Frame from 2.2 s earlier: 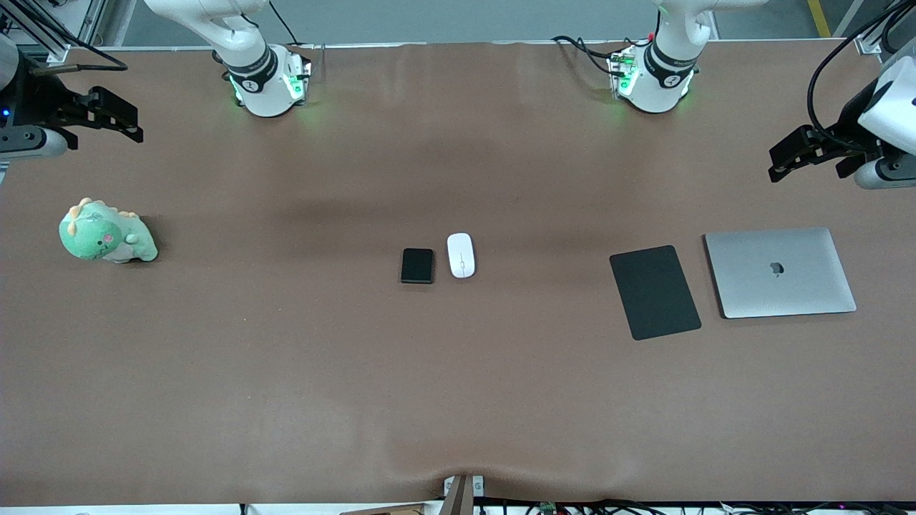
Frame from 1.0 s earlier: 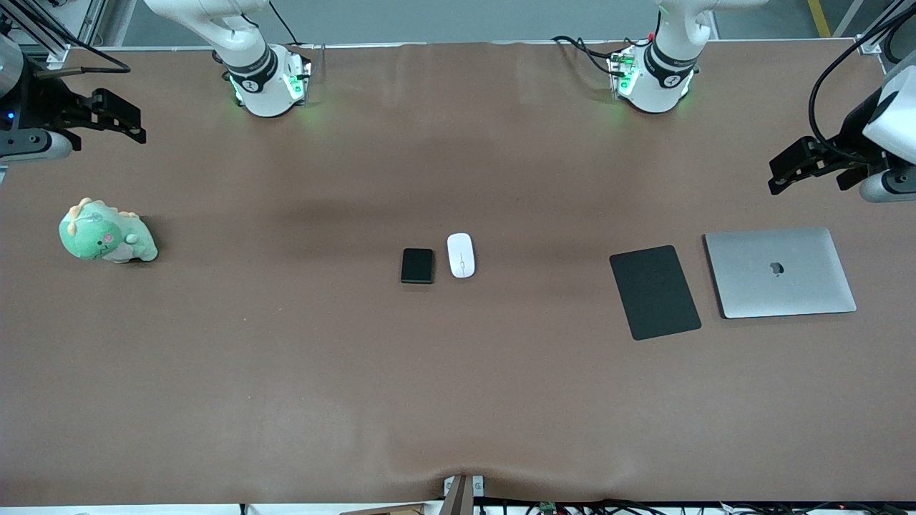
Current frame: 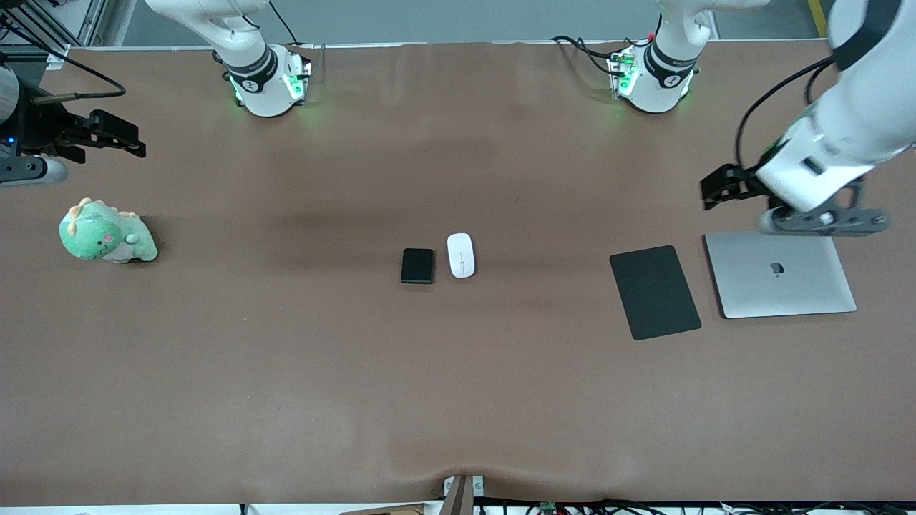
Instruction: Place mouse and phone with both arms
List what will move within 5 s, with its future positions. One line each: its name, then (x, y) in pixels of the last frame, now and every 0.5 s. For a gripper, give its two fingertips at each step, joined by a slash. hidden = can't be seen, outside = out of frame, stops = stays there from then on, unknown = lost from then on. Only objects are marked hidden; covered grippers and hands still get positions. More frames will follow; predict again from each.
robot's left gripper: (708, 205)/(767, 206) (621, 228)/(673, 226) (520, 255)/(563, 249) (479, 266)/(518, 259) (459, 252)/(498, 246) (445, 256)/(482, 251) (438, 261)/(475, 256) (440, 261)/(476, 256) (444, 262)/(478, 256) (450, 262)/(472, 258) (465, 278)/(489, 272)
robot's right gripper: (87, 157)/(143, 151) (89, 157)/(144, 151) (89, 156)/(144, 150) (97, 164)/(151, 158) (103, 173)/(155, 167) (100, 173)/(153, 169) (104, 177)/(156, 173) (107, 179)/(158, 174) (108, 179)/(159, 175) (111, 181)/(162, 176) (121, 178)/(170, 174)

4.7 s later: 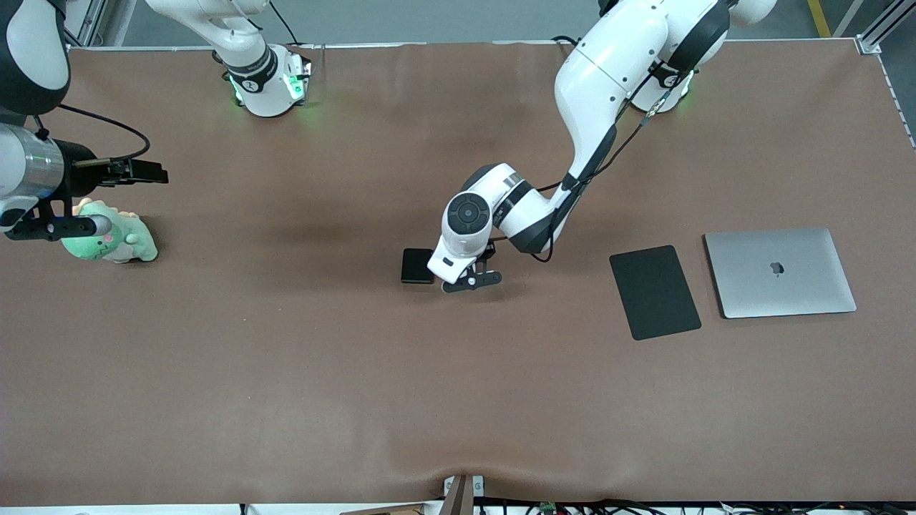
robot's left gripper: (450, 265)/(473, 260) (499, 286)/(524, 279) (584, 309)/(612, 302) (647, 323)/(674, 315) (653, 313)/(681, 305) (676, 308)/(701, 300) (669, 304)/(692, 296) (662, 297)/(684, 291) (653, 298)/(677, 293) (650, 300)/(673, 296) (646, 300)/(669, 296)
robot's right gripper: (116, 180)/(166, 176) (127, 183)/(175, 179) (153, 201)/(199, 195) (198, 214)/(244, 210) (247, 219)/(292, 218) (313, 227)/(357, 227) (356, 241)/(398, 243) (383, 255)/(421, 258) (398, 254)/(434, 257) (396, 257)/(432, 261) (398, 260)/(433, 265)

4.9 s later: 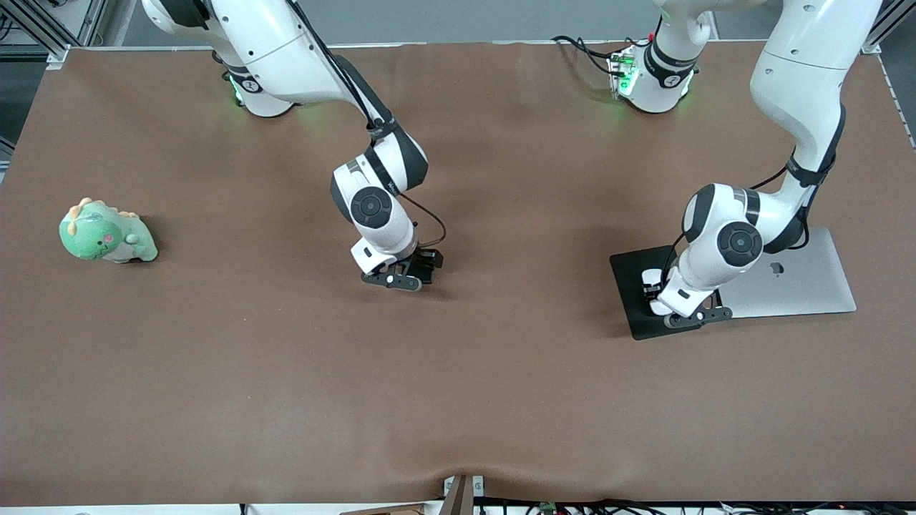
small black phone: (417, 266) (417, 266) (404, 268) (368, 267) (313, 262) (259, 258) (231, 254) (218, 251) (206, 249) stops
robot's left gripper: (647, 300)/(670, 296) (642, 300)/(665, 297) (633, 302)/(667, 299) (655, 312)/(696, 307) (729, 292)/(781, 280) (795, 222)/(855, 210) (801, 163)/(867, 158) (793, 152)/(858, 148) (804, 158)/(868, 152) (818, 169)/(881, 160) (815, 175)/(877, 166)
robot's right gripper: (398, 260)/(433, 265) (402, 262)/(432, 266) (396, 263)/(424, 268) (343, 263)/(373, 271) (269, 261)/(299, 265) (236, 258)/(265, 261) (202, 251)/(231, 252) (189, 247)/(217, 248) stops

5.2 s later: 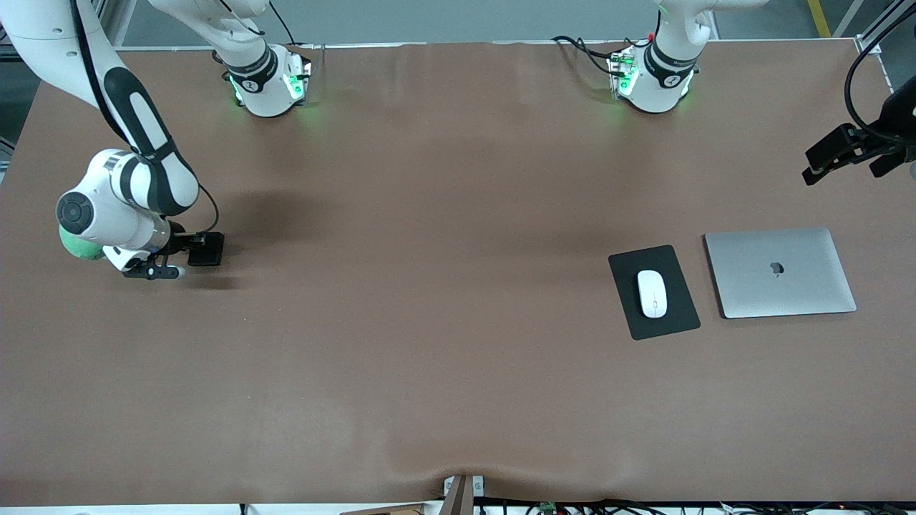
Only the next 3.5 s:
robot's left gripper: (808, 181)/(870, 173) (803, 183)/(866, 177) (808, 181)/(870, 176) (819, 178)/(883, 172) (816, 180)/(880, 174) (815, 180)/(878, 174) (806, 180)/(869, 175) (786, 177)/(848, 173)
robot's right gripper: (184, 246)/(218, 247) (167, 249)/(203, 248) (142, 227)/(181, 224) (111, 214)/(152, 210) (82, 185)/(132, 177) (63, 165)/(118, 156) (50, 168)/(104, 167) (35, 169)/(92, 168)

